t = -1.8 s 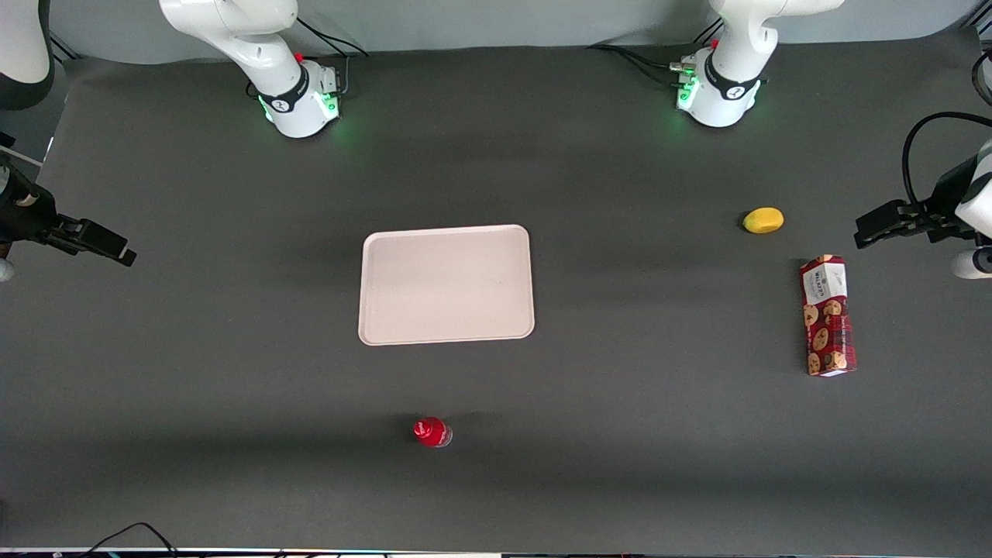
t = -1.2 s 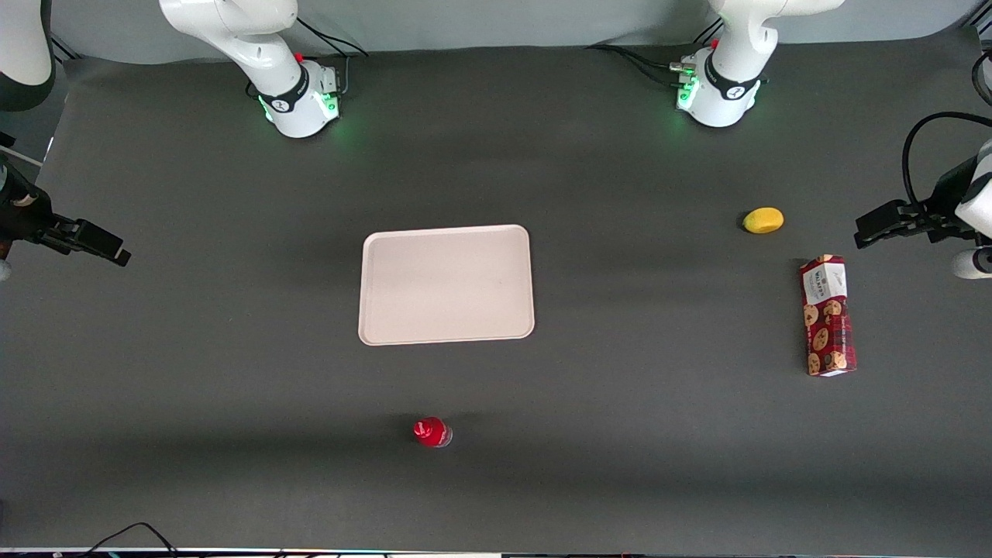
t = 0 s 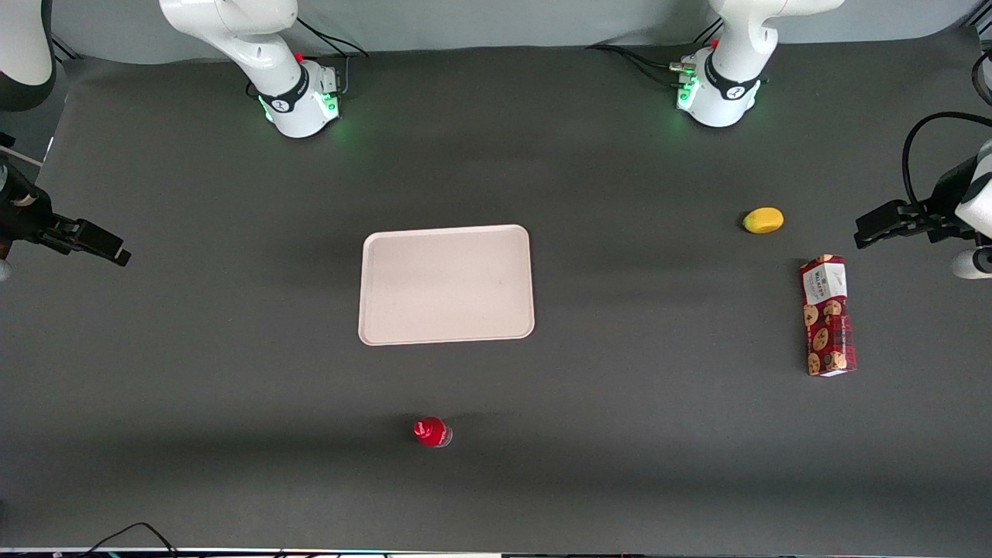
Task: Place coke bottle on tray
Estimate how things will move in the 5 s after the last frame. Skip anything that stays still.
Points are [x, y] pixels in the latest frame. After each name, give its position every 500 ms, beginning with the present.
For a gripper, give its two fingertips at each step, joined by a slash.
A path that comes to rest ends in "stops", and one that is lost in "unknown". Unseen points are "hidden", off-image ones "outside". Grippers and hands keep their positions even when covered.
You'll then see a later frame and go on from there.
gripper: [75, 250]/[127, 261] [79, 251]/[131, 261] [135, 254]/[192, 255] [220, 254]/[279, 244] [315, 324]/[371, 310] [366, 375]/[417, 364] [386, 397]/[434, 388] [390, 416]/[438, 408] [398, 425]/[446, 416] [402, 428]/[443, 420] [418, 428]/[434, 425]

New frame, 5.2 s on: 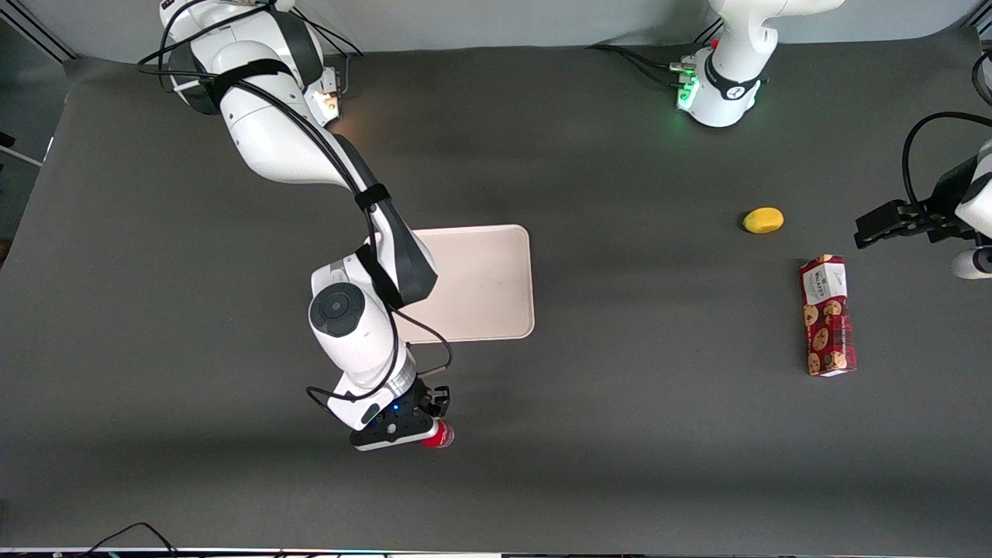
red coke bottle: [434, 432] [422, 429] [400, 408] [383, 368] [367, 326] [378, 305] [384, 293] stops
gripper: [418, 428]/[434, 424] [406, 424]/[422, 420] [385, 404]/[403, 401] [351, 343]/[371, 340] [338, 312]/[358, 307] [352, 300]/[370, 296] [370, 283]/[385, 279] [367, 281]/[382, 279] [366, 283]/[381, 281] [369, 286]/[384, 284] [355, 286]/[393, 281]

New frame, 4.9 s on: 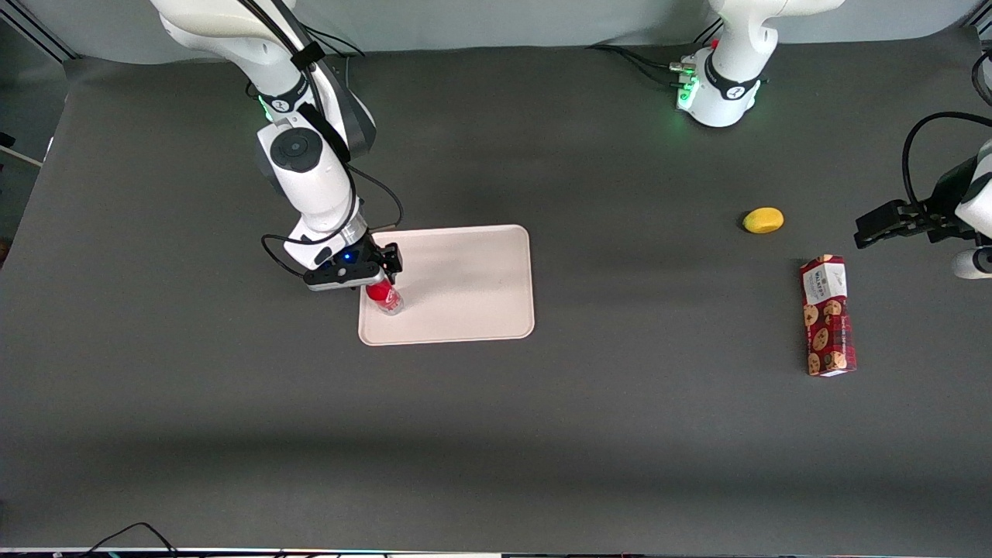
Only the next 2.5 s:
gripper: [357, 286]/[392, 282] [344, 289]/[389, 284] [285, 276]/[337, 277] [165, 255]/[218, 264] [121, 244]/[171, 257] [111, 233]/[161, 245]

